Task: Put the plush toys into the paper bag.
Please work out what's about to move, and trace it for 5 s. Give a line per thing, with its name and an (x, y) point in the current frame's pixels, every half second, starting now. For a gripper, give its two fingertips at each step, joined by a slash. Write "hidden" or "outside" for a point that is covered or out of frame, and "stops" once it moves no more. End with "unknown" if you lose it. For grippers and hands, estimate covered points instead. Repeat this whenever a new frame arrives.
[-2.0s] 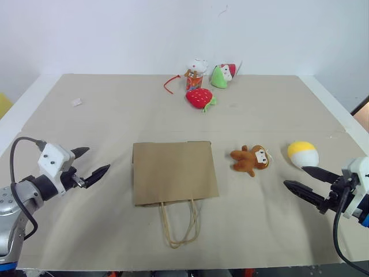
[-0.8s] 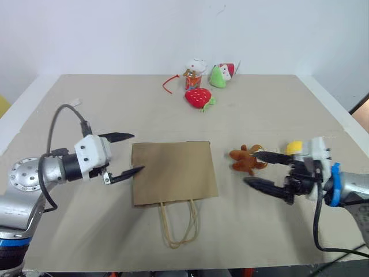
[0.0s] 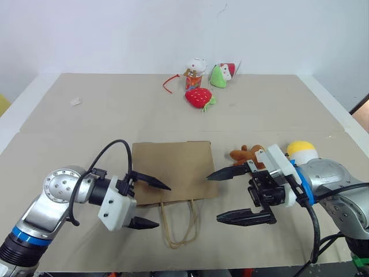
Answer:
brown paper bag: (174, 173) (175, 171) (176, 155) (179, 149) (179, 147) (184, 149) (180, 146) (184, 141) (183, 141) stops
left gripper: (171, 190)/(160, 225) (189, 200)/(177, 226) (178, 166)/(176, 169) (189, 145)/(187, 149) (192, 137)/(191, 140) (193, 125)/(190, 129) (187, 99)/(188, 101) (196, 89)/(198, 92) (191, 95)/(193, 98) (182, 113)/(184, 115) (182, 115)/(183, 118)
right gripper: (206, 178)/(216, 218) (206, 181)/(213, 219) (208, 180)/(214, 218) (206, 161)/(199, 175) (186, 160)/(186, 162) (181, 165)/(181, 168) (181, 163)/(181, 166) (184, 159)/(184, 162) (189, 157)/(187, 163) (214, 143)/(201, 163) (261, 145)/(244, 158)

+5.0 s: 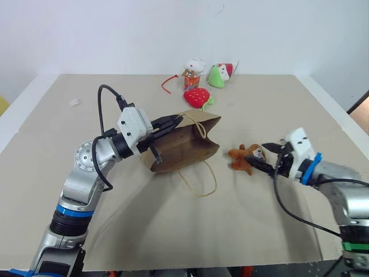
brown monkey plush toy: (247, 159) (246, 156) (223, 144) (182, 148) (175, 141) (173, 145) (173, 146) stops
yellow and white plush toy: (300, 154) (300, 154) (302, 154) (300, 154) (301, 154) (300, 153) (300, 153) (296, 154) (220, 147) (190, 138) (182, 158)
left gripper: (182, 115)/(183, 118) (183, 116)/(184, 118) (184, 115)/(186, 118) (184, 112)/(186, 114) (186, 109)/(188, 112) (185, 109)/(187, 111) (186, 108)/(188, 111) (186, 108)/(187, 110) (186, 107)/(188, 110) (190, 108)/(191, 110) (189, 110)/(190, 113)
right gripper: (261, 145)/(244, 158) (254, 148)/(244, 155) (231, 133)/(223, 145) (189, 139)/(180, 149) (194, 136)/(185, 144) (267, 134)/(251, 146) (304, 144)/(286, 150) (298, 154)/(289, 158) (226, 146)/(217, 154) (195, 138)/(187, 143) (215, 131)/(202, 152)

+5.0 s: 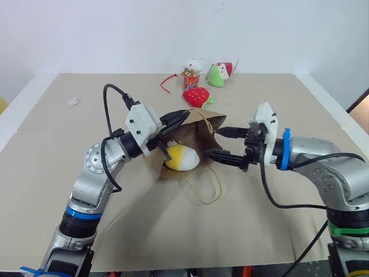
brown paper bag: (184, 143) (184, 143) (185, 143) (200, 135) (202, 134) (200, 134) (201, 134) (205, 137) (199, 136) stops
brown monkey plush toy: (172, 148) (173, 148) (173, 148) (199, 150) (204, 147) (201, 144) (204, 146) (208, 150) (202, 148) hidden hidden
yellow and white plush toy: (182, 158) (183, 157) (183, 157) (199, 150) (195, 141) (190, 137) (193, 137) (195, 140) (189, 138) stops
left gripper: (189, 110)/(190, 113) (190, 110)/(191, 113) (190, 110)/(192, 112) (185, 98)/(187, 101) (185, 97)/(190, 104) (184, 100)/(194, 112) (178, 97)/(194, 116) (175, 95)/(193, 119) (171, 117)/(186, 143) (168, 124)/(184, 147) (174, 132)/(189, 155)
right gripper: (215, 131)/(202, 152) (217, 166)/(205, 180) (213, 179)/(211, 181) (240, 138)/(238, 140) (243, 121)/(240, 125) (231, 113)/(225, 120) (262, 105)/(248, 119) (295, 104)/(276, 118) (247, 154)/(245, 159) (206, 149)/(204, 153) (194, 152)/(192, 156)

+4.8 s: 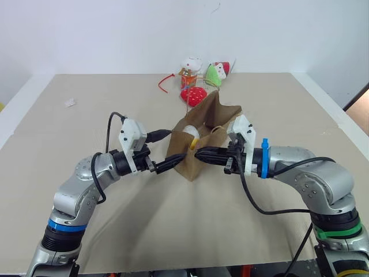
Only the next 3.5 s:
brown paper bag: (201, 137) (202, 137) (204, 138) (202, 143) (198, 152) (192, 162) (195, 185) (195, 200)
yellow and white plush toy: (190, 138) (191, 138) (193, 138) hidden hidden hidden hidden (187, 190)
left gripper: (172, 132)/(187, 154) (177, 134)/(192, 157) (184, 131)/(196, 146) (183, 134)/(191, 143) (176, 140)/(180, 145) (168, 147)/(169, 150) (166, 166)/(167, 169) (165, 179)/(164, 182)
right gripper: (196, 152)/(194, 155) (192, 153)/(190, 157) (192, 153)/(190, 156) (201, 141)/(201, 154) (217, 122)/(219, 150) (236, 109)/(240, 145) (245, 116)/(248, 148) (249, 121)/(252, 152)

